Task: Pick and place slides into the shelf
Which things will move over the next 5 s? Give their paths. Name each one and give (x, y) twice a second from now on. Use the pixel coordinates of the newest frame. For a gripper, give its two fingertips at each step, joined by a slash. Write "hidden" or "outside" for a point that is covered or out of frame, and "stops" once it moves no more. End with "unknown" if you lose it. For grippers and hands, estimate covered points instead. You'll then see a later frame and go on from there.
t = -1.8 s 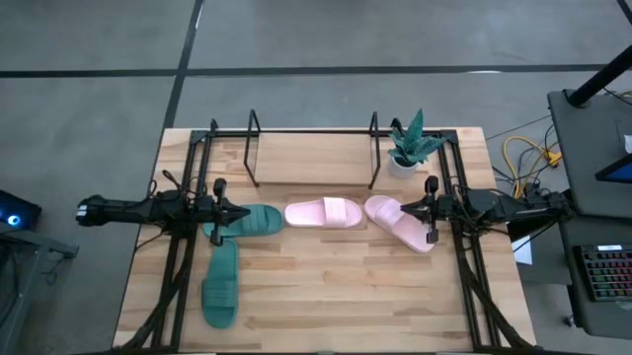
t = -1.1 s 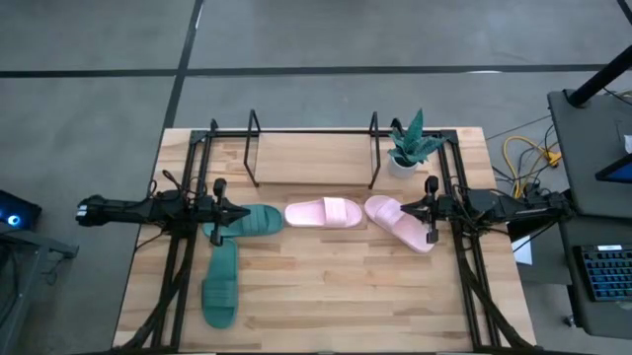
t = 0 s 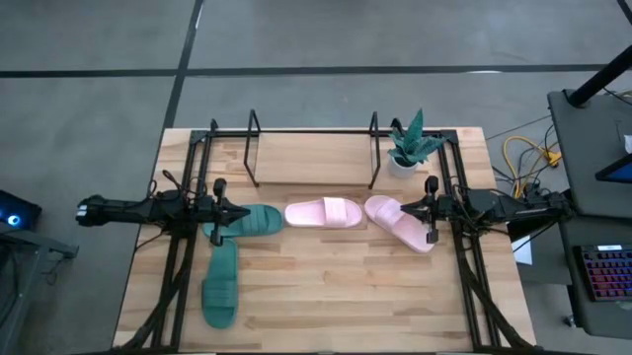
robot's left gripper: (250, 212)/(250, 212) (250, 212)/(250, 212) (237, 198)/(237, 198) (235, 193)/(235, 193) (238, 189)/(240, 200) stops
robot's right gripper: (400, 208)/(400, 207) (400, 208)/(400, 207) (402, 204)/(402, 203) (409, 197)/(410, 195) (399, 200)/(401, 184) (392, 207)/(393, 192) (395, 227)/(395, 213) (394, 234)/(393, 220) (392, 226)/(392, 214) (392, 220)/(392, 208) (391, 218)/(392, 211)

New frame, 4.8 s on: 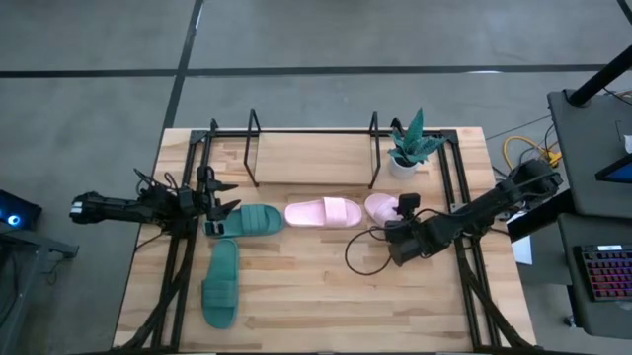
pink slide sandal: (399, 223) (397, 222) (389, 220) (359, 211) (345, 178) (336, 153) (338, 147) (346, 145) (350, 148) (353, 149) (357, 150)
robot's right gripper: (391, 220)/(392, 208) (392, 215)/(392, 214) (384, 214)/(384, 214) (365, 202)/(365, 201) (348, 168)/(348, 168) (342, 137)/(342, 137) (340, 136)/(340, 136) (347, 134)/(348, 134) (351, 137)/(351, 137) (355, 136)/(355, 136) (358, 139)/(358, 139)

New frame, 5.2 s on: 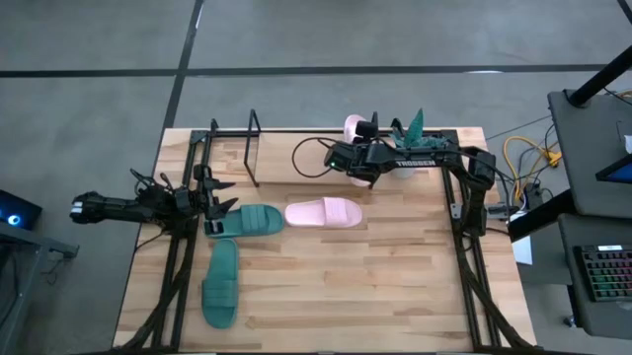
robot's right gripper: (359, 139)/(359, 139) (356, 140)/(356, 139) (357, 139)/(358, 139) (359, 141)/(359, 141) (355, 142)/(355, 142) (350, 146)/(350, 146) (351, 144)/(351, 144) (350, 148)/(352, 143) (350, 150)/(351, 142) (349, 150)/(350, 142) (341, 158)/(343, 150)

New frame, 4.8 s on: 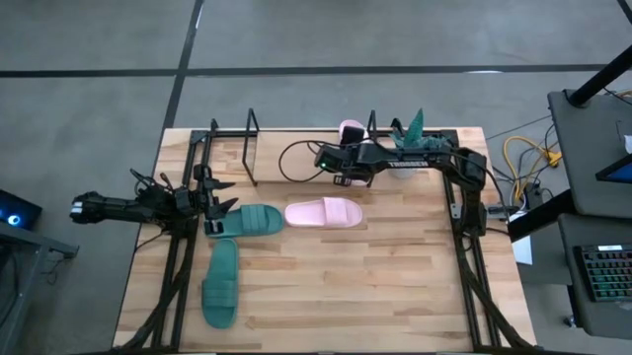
robot's left gripper: (237, 186)/(240, 198) (237, 186)/(240, 198) (237, 186)/(240, 198) (237, 186)/(240, 198) (237, 186)/(240, 198) (249, 193)/(253, 205) (278, 203)/(279, 213) (311, 208)/(310, 216) (324, 206)/(321, 213) (329, 203)/(326, 209) (333, 210)/(329, 216)
robot's right gripper: (342, 155)/(344, 147) (340, 167)/(342, 160) (336, 199)/(336, 192) (339, 227)/(338, 223) (323, 258)/(321, 254) (342, 201)/(342, 197) (347, 197)/(348, 193) stops

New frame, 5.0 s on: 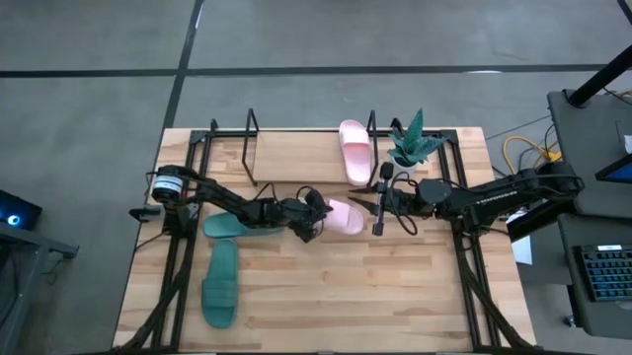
pink slide sandal: (326, 215) (328, 215) (330, 216) (328, 206) (325, 195) (323, 191) (318, 202) (313, 209) (310, 212) (308, 205) (305, 197)
robot's left gripper: (333, 210)/(329, 216) (336, 216)/(333, 220) (335, 218)/(335, 218) (333, 201)/(333, 201) (326, 186)/(326, 186) (325, 188)/(325, 188) (322, 199)/(322, 199) (310, 205)/(310, 205) (312, 207)/(312, 207) (310, 198)/(310, 198) (307, 191)/(307, 191)
robot's right gripper: (348, 196)/(348, 192) (348, 196)/(348, 192) (348, 196)/(348, 192) (348, 196)/(348, 192) (348, 196)/(348, 192) (348, 196)/(348, 192) (348, 195)/(349, 191) (345, 203)/(345, 194) (342, 214)/(340, 202) (337, 221)/(333, 211) (335, 208)/(332, 198)

